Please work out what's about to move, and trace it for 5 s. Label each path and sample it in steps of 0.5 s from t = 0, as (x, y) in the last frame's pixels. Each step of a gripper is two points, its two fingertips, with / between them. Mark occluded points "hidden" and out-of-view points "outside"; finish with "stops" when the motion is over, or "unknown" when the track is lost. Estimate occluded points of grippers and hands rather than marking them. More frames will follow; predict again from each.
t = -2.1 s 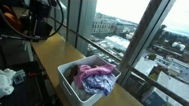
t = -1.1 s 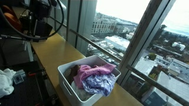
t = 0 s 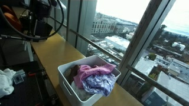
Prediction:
purple checkered cloth: (99, 84) (99, 84) (99, 84) (99, 84) (98, 84) (96, 85) (96, 84) (92, 76) (87, 55) (76, 32) (65, 20)
bright pink cloth: (92, 73) (92, 73) (92, 73) (92, 73) (92, 74) (93, 76) (91, 74) (87, 62) (85, 34) (77, 6) (74, 4)
red plush radish with green leaves: hidden hidden hidden hidden hidden hidden hidden hidden hidden (86, 66) (82, 58)
gripper: (36, 42)/(34, 34) (36, 42)/(34, 34) (57, 44)/(53, 37) (88, 56)/(82, 50) (93, 78)/(88, 71) (87, 89)/(83, 83) (85, 81)/(84, 80) (87, 63)/(87, 63) (84, 34)/(84, 34) (73, 4)/(73, 4) outside

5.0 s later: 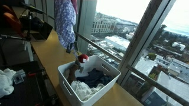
purple checkered cloth: (65, 20) (65, 17) (60, 15) (72, 30) (80, 34) (84, 40) (70, 42) (63, 50) (62, 57) (62, 61) (62, 64)
bright pink cloth: (74, 4) (72, 3) (69, 4) (72, 13) (82, 17) (85, 20) (70, 25) (63, 35) (62, 46) (65, 51) (68, 54)
red plush radish with green leaves: (82, 58) (79, 54) (55, 41) (58, 48) (63, 50) (68, 55) (71, 56) (72, 58) (73, 58) hidden hidden
gripper: outside outside outside (71, 14)/(71, 14) (82, 17)/(82, 17) (86, 20)/(86, 20) (70, 25)/(70, 25) (63, 34)/(63, 34) (62, 45)/(62, 45) (64, 54)/(63, 53) (78, 51)/(76, 47)

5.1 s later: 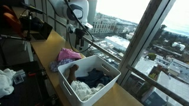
gripper: (81, 50)/(78, 45) (84, 59)/(82, 53) (83, 73)/(82, 66) (79, 74)/(78, 67) (76, 72)/(75, 65) (75, 70)/(74, 64) (73, 72)/(73, 65) (72, 70)/(72, 67) (73, 67)/(73, 67) (77, 58)/(77, 57) (74, 74)/(74, 70)

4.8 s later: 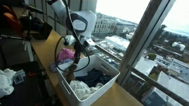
white towel: (84, 90) (85, 90) (87, 91) (87, 90) (86, 87) (84, 80) (85, 69) (80, 47) (73, 28) (70, 31) (67, 43)
dark blue cloth: (94, 78) (94, 78) (95, 79) (95, 79) (95, 78) (94, 73) (91, 62) (88, 37) (81, 18) (77, 29) (74, 44)
brown plush animal: (71, 75) (71, 76) (71, 79) (73, 79) (73, 78) (73, 76) (74, 76) stops
gripper: (74, 66)/(75, 63) (75, 87)/(76, 79) (77, 96)/(78, 87) (77, 94)/(78, 90) (78, 86)/(78, 85) (79, 71)/(79, 71) (81, 53)/(81, 53) (79, 24)/(79, 24) outside (68, 8)/(68, 8) (68, 35)/(68, 35)

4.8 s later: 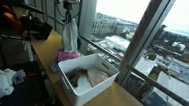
white towel: (70, 38) (64, 51) (57, 57) (58, 57) (58, 55) (53, 55) stops
dark blue cloth: (75, 41) (72, 49) (67, 51) (65, 50) (62, 49) (56, 48) stops
gripper: (69, 25)/(69, 25) (63, 48)/(63, 48) (49, 58)/(49, 58) (51, 60)/(51, 56) (63, 55)/(62, 49) (75, 57)/(74, 50) (88, 62)/(86, 55) (98, 73)/(95, 66) (109, 76)/(104, 70) (106, 84)/(101, 78) (106, 85)/(104, 82)

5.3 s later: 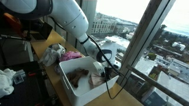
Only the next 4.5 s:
pale pink cloth: (99, 80) (99, 75) (90, 57) (75, 35) (60, 40) (53, 51) stops
gripper: (106, 85)/(105, 83) (104, 76)/(104, 76) (96, 55)/(96, 55) (80, 31)/(80, 31) (63, 35)/(63, 35) (56, 52)/(56, 52) (61, 54)/(60, 51) (73, 52)/(71, 47) (82, 56)/(78, 51) (90, 56)/(84, 51)

